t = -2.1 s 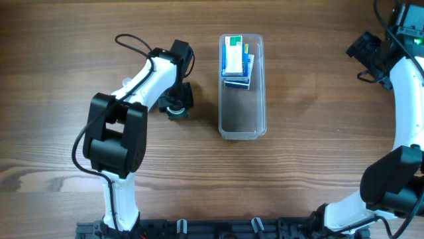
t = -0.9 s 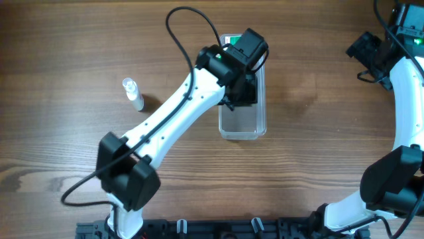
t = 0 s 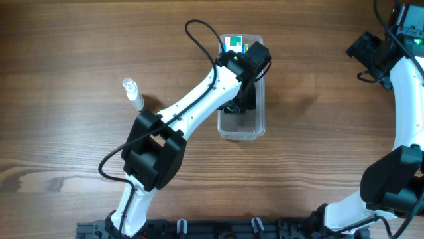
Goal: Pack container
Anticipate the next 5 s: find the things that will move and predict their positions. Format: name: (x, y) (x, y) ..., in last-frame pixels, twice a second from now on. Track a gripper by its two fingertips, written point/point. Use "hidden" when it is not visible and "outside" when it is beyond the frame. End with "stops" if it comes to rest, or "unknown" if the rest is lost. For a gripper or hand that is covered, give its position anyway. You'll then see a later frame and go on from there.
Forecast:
dark green box with round white label: (234, 103) (232, 111) stops
robot's left gripper: (225, 106)/(246, 106) (223, 106)/(248, 106) (218, 91)/(251, 93) (116, 88)/(153, 76) (114, 94)/(148, 83) (121, 96)/(153, 87) (121, 89)/(153, 81) (123, 94)/(154, 87) (124, 93)/(150, 88) (127, 92)/(147, 89) (130, 93)/(145, 90)

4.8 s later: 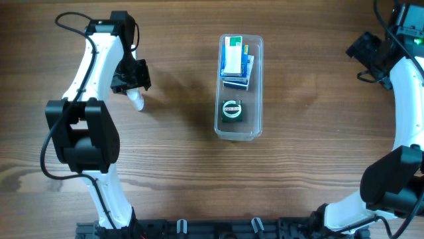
dark green box with round white label: (231, 111) (231, 111) (231, 111) (231, 111) (231, 111) (245, 112) stops
white bottle with clear cap: (134, 95) (135, 95) (135, 95) (136, 98) (147, 72) (199, 118) (180, 141) stops
clear plastic container: (239, 87) (239, 87) (239, 87) (239, 87) (239, 87) (248, 87) stops
robot's left gripper: (128, 93)/(146, 90) (130, 93)/(144, 90) (132, 93)/(142, 91) (132, 94)/(141, 93) (144, 74)/(155, 72) (215, 87)/(227, 89) (203, 95)/(229, 97) (169, 129)/(202, 117) (167, 146)/(195, 130) (171, 148)/(198, 134) (170, 144)/(198, 131)

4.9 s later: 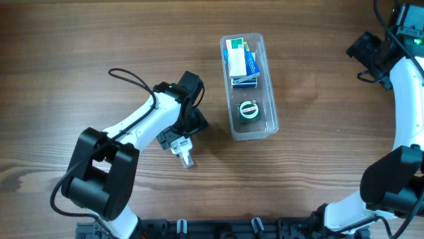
white bottle with clear cap: (180, 141) (180, 141) (182, 141) (183, 141) (192, 121) (207, 87) (240, 85) (253, 94) (246, 99) (241, 100) (241, 100)
robot's left gripper: (170, 144)/(198, 131) (169, 146)/(196, 133) (170, 146)/(196, 133) (175, 143)/(191, 136) (176, 137)/(192, 130) (193, 84)/(211, 75) (238, 75)/(258, 70) (245, 89)/(264, 84) (244, 94)/(270, 89) (242, 94)/(271, 90) (176, 103)/(213, 95)

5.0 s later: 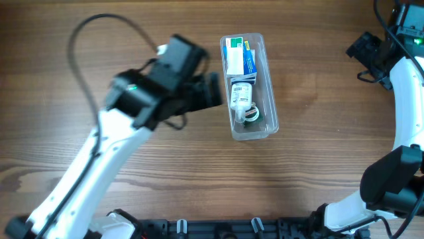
robot's left gripper: (176, 103)/(213, 95) (119, 134)/(160, 124) (109, 148)/(152, 140) (129, 117)/(164, 122) (117, 118)/(151, 121) (114, 120)/(149, 124) (119, 126)/(153, 130) stops
robot's right gripper: (355, 52)/(382, 75) (355, 52)/(382, 75) (355, 52)/(382, 75) (355, 52)/(381, 75) (355, 52)/(381, 75) (355, 52)/(381, 75) (355, 52)/(381, 75) (355, 52)/(381, 75) (355, 52)/(382, 75) (395, 50)/outside (358, 112)/(391, 131)

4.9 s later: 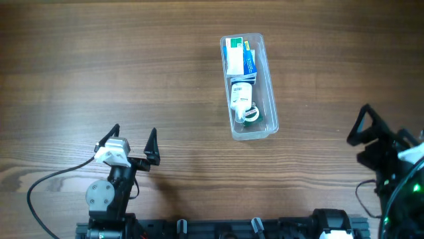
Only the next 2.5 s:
robot's right gripper: (364, 107)/(398, 129) (317, 115)/(353, 116) (309, 119)/(340, 120) (305, 121)/(335, 122) stops

